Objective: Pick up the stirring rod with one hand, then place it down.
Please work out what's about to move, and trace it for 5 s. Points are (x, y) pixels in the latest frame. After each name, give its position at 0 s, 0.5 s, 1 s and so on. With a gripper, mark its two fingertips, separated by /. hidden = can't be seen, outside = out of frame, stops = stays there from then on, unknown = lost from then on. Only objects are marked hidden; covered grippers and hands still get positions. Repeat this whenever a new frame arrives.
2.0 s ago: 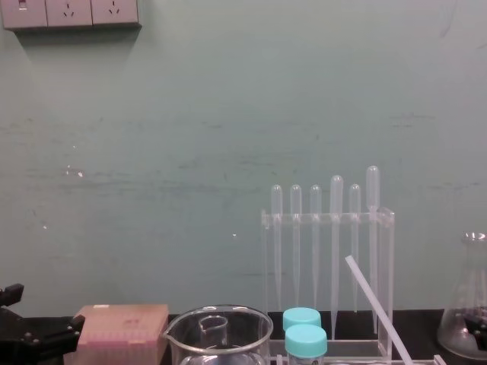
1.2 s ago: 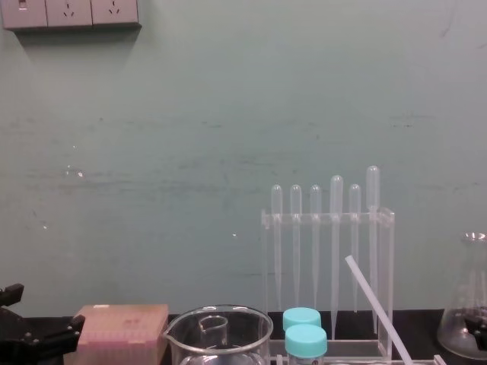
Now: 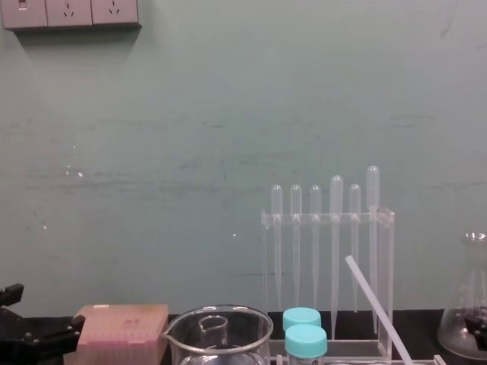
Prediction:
white translucent stirring rod: (402, 349) (402, 349) (402, 349) (402, 349) (402, 349) (402, 349) (402, 349) (402, 349) (403, 349) (404, 330) (404, 271)
right black gripper: (468, 321)/(485, 291) (468, 321)/(485, 291) (459, 271)/(485, 233) (409, 240)/(458, 190) (366, 272)/(411, 237) (352, 298)/(390, 278) (351, 302)/(387, 284) (356, 299)/(382, 285) (365, 295)/(377, 288) (371, 274)/(377, 271) (378, 214)/(385, 210)

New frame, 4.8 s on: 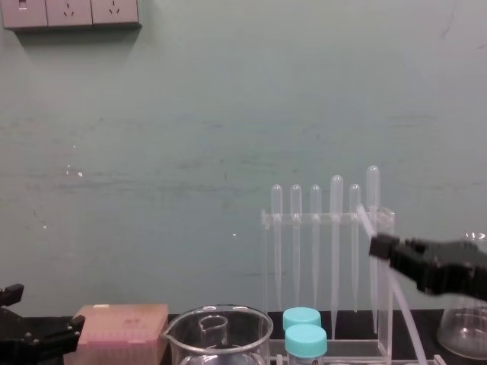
white translucent stirring rod: (402, 302) (407, 226) (427, 213) (427, 215) stops
right black gripper: (373, 246)/(379, 243) (387, 166)/(394, 161) (410, 154)/(418, 148) (410, 156)/(418, 150) stops

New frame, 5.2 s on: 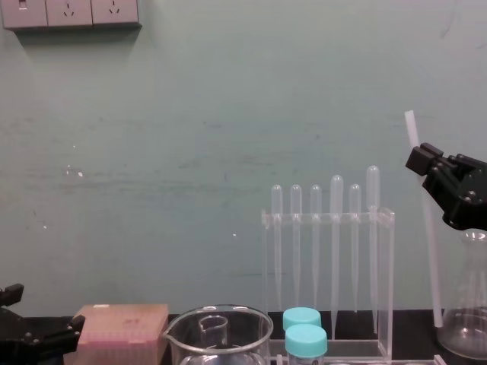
white translucent stirring rod: (428, 219) (428, 219) (422, 234) (415, 248) (411, 275) (403, 308) (401, 321) (400, 326) (397, 343) (399, 350) (399, 350)
right black gripper: (411, 159)/(419, 154) (411, 159)/(419, 154) (403, 173)/(411, 168) (395, 188)/(403, 183) (389, 217)/(397, 212) (381, 250)/(388, 246) (376, 264)/(383, 260) (373, 265)/(382, 260) (365, 266)/(384, 256) (356, 271)/(393, 252) (356, 267)/(396, 246)

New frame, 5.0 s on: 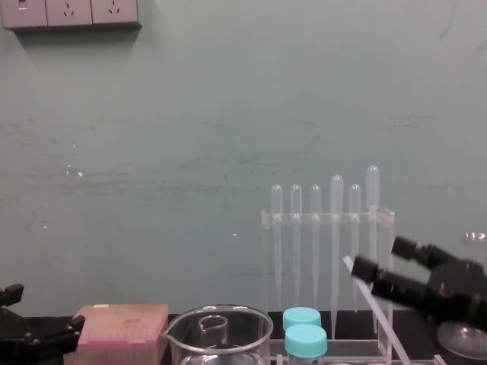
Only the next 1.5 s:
right black gripper: (356, 267)/(396, 246) (430, 227)/(483, 219) (438, 257)/(485, 245) (445, 287)/(485, 271)

